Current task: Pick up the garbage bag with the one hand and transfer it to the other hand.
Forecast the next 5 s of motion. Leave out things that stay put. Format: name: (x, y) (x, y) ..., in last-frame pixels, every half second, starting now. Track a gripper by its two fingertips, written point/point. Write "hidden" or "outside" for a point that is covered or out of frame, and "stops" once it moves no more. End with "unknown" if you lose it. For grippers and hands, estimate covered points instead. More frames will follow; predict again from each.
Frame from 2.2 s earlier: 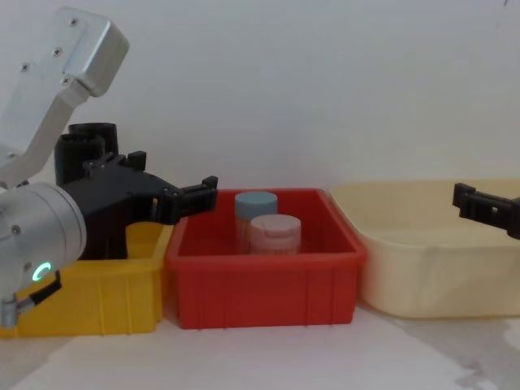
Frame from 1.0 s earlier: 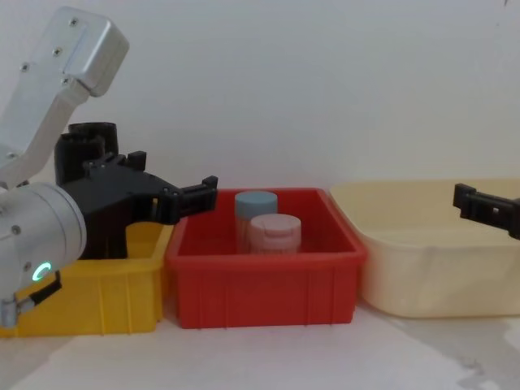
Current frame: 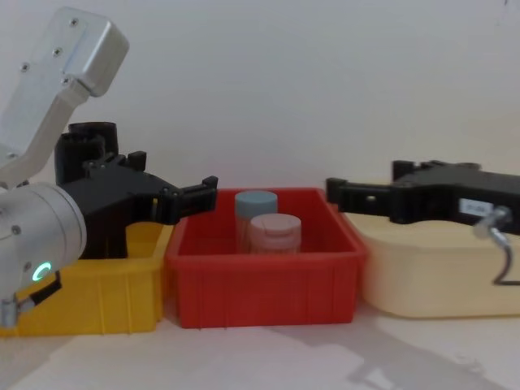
pink-lidded toothpick jar: (275, 258) (275, 258) (275, 258) (275, 258) (275, 258) (276, 252) (288, 215) (339, 150) (415, 158) (474, 240) (475, 238)
robot's right gripper: (330, 189)/(392, 168) (265, 204)/(323, 177) (241, 222)/(295, 190) (235, 237)/(286, 203) (237, 242)/(281, 212) (242, 240)/(275, 217) (250, 202)/(284, 181) (306, 106)/(343, 90) (387, 119)/(424, 102) (412, 173)/(464, 146) (422, 188)/(474, 159)

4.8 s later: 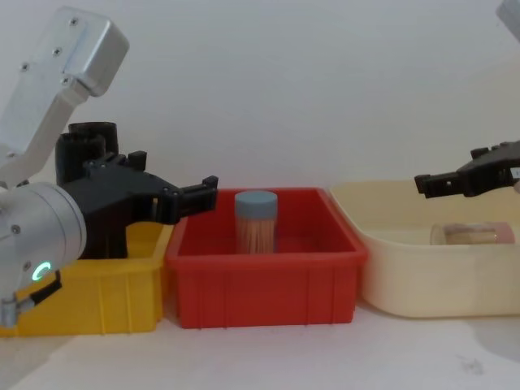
black garbage bag roll: (82, 216) (82, 216) (82, 216) (82, 216) (82, 216) (79, 215) (76, 208) (85, 140) (132, 99) (185, 83) (234, 77)
robot's left gripper: (149, 152)/(217, 178) (152, 158)/(220, 181) (104, 174)/(175, 193) (34, 172)/(110, 189) (38, 170)/(105, 187) (66, 174)/(116, 187) (81, 175)/(109, 182) (89, 108)/(113, 114) (129, 45)/(152, 49) (211, 58)/(231, 60) (274, 46)/(293, 47)
robot's right gripper: (419, 183)/(471, 155) (424, 190)/(476, 162) stops

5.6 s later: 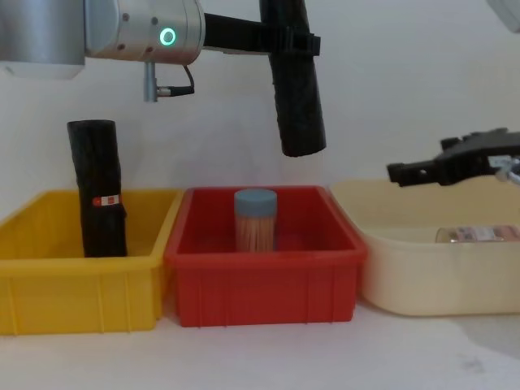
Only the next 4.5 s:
pink-lidded toothpick jar: (479, 241) (479, 241) (479, 241) (479, 241) (479, 241) (479, 241) (479, 241) (479, 241) (499, 246) (506, 251)
black garbage bag roll: (292, 70) (297, 68) (298, 67) (297, 66) (297, 64) (319, 73) (347, 86) (394, 127) (399, 211) (407, 232)
robot's left gripper: (298, 38)/(318, 38) (303, 36)/(323, 36) (305, 36)/(324, 36) (305, 36)/(325, 36) (302, 36)/(330, 35) (292, 36)/(341, 35) stops
robot's right gripper: (394, 174)/(444, 147) (326, 136)/(374, 112) (293, 132)/(340, 111) (267, 125)/(313, 107) (263, 118)/(292, 108) (270, 118)/(297, 108) (311, 129)/(338, 119) (375, 172)/(401, 159) (400, 206)/(434, 184) (407, 217)/(448, 189)

